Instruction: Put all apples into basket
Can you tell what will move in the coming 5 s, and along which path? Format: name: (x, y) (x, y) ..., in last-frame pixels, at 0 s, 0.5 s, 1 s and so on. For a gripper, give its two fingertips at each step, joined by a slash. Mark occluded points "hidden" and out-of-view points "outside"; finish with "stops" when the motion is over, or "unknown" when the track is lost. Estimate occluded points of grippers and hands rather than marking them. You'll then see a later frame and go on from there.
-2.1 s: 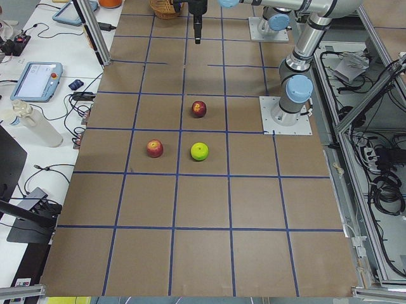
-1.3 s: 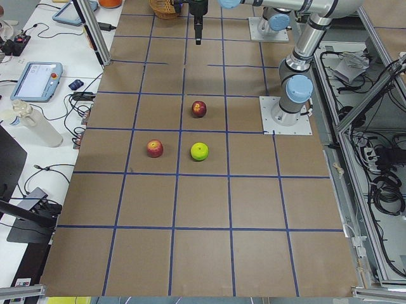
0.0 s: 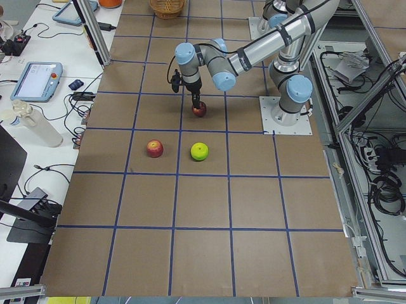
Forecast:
dark red apple: (199, 109) (199, 109) (199, 109) (198, 99) (194, 77) (192, 65) (189, 62) (187, 59) (179, 66) (172, 73) (173, 73)
robot's left gripper: (199, 108)/(199, 95) (198, 114)/(197, 101) (198, 117)/(197, 104) (197, 112)/(195, 101) (195, 87)/(191, 77) (194, 68)/(189, 59) (194, 63)/(188, 54) (191, 64)/(184, 54) (187, 61)/(181, 51) (180, 59)/(177, 48) (181, 69)/(181, 56)
robot's right gripper: outside outside outside outside outside outside outside outside outside outside (205, 0)/outside

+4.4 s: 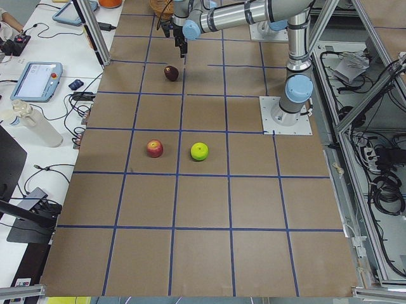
dark red apple: (171, 73) (172, 73) (173, 72) (174, 72) (174, 72) (174, 72) (173, 71) (172, 70) (172, 68) (171, 52) (170, 27)
green apple: (199, 151) (199, 151) (199, 151) (199, 151) (199, 151) (199, 151) (200, 147) (201, 140) (202, 133) (198, 113) (191, 86)
robot's left gripper: (182, 58)/(177, 48) (179, 64)/(179, 52) (188, 89)/(191, 74) (193, 125)/(197, 110) (196, 149)/(202, 134) (198, 156)/(203, 141) (197, 159)/(201, 145) (197, 159)/(200, 145) (201, 148)/(203, 134) (199, 122)/(199, 108) (193, 91)/(190, 80)
robot's right gripper: outside (205, 0)/outside (200, 5)/outside (188, 25)/(193, 18) (179, 47)/(186, 41) (173, 62)/(182, 55) (171, 71)/(179, 65) (173, 76)/(181, 69) (172, 76)/(179, 71) (170, 62)/(177, 57) (169, 30)/(176, 24)

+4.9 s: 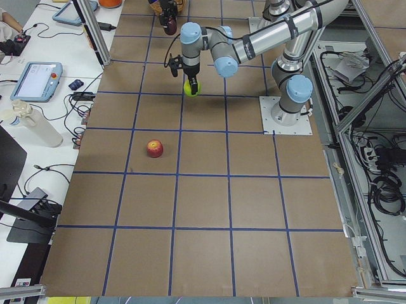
dark red apple: (170, 27) hidden hidden hidden hidden hidden (167, 1) (167, 1) (167, 1) (167, 1) hidden
green apple: (192, 87) (190, 76) (189, 64) (188, 58) (188, 59) (188, 59) hidden hidden (188, 59) stops
robot's left gripper: (194, 95)/(191, 84) (192, 74)/(188, 63) (191, 67)/(186, 57) (191, 64)/(186, 55) (183, 63)/(179, 52) (177, 62)/(175, 50) (172, 89)/(174, 76) (165, 126)/(171, 112) (160, 144)/(166, 130) (158, 154)/(164, 140) (155, 158)/(161, 143)
robot's right gripper: (169, 35)/(176, 29) (170, 4)/outside outside outside outside outside outside outside outside (167, 14)/(171, 7) (179, 42)/(183, 34)

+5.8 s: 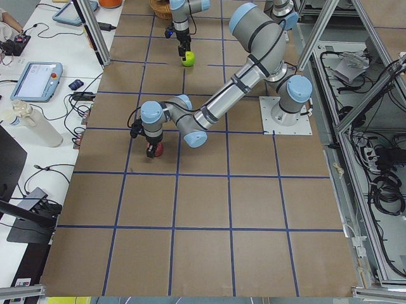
green apple: (188, 59) (188, 59) hidden hidden hidden hidden (171, 0) stops
red-yellow apple: (155, 149) (158, 142) (167, 123) (177, 102) (185, 79) (189, 65) (190, 60) (187, 60) stops
robot's left gripper: (153, 156)/(159, 142) (155, 150)/(160, 138) (168, 130)/(171, 116) (180, 108)/(180, 95) (187, 85)/(185, 73) (191, 74)/(188, 63) (193, 66)/(188, 57) (189, 64)/(185, 55) (188, 66)/(183, 58) (188, 64)/(182, 54) (187, 56)/(183, 45)
robot's right gripper: (186, 62)/(190, 53) (186, 62)/(190, 53) (186, 61)/(190, 52) (185, 65)/(189, 56) (184, 63)/(188, 55) (173, 34)/(177, 27) (168, 3)/outside outside (170, 3)/outside stops

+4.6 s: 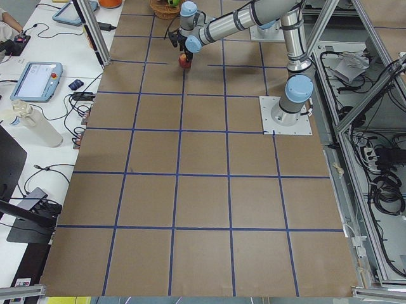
red-yellow apple: (185, 61) (185, 61) (185, 61) (185, 61) (185, 61) (185, 61) (184, 61) (183, 61) (182, 59) (177, 46) hidden
robot's left gripper: (187, 62)/(182, 51) (187, 53)/(184, 42) (193, 52)/(192, 39) stops
robot's right gripper: (173, 6)/outside (172, 0)/outside outside (177, 19)/(179, 11) (181, 44)/(185, 36) (185, 58)/(189, 51) (185, 64)/(189, 56) (185, 66)/(189, 58) (181, 66)/(185, 60) (173, 45)/(178, 40) (166, 9)/(170, 4)

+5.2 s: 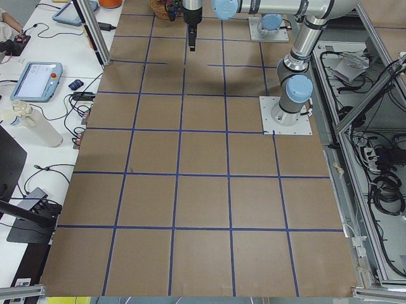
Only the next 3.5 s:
robot's right gripper: (166, 3)/outside (167, 4)/outside (168, 8)/(169, 2) (168, 10)/(170, 3) outside outside outside outside

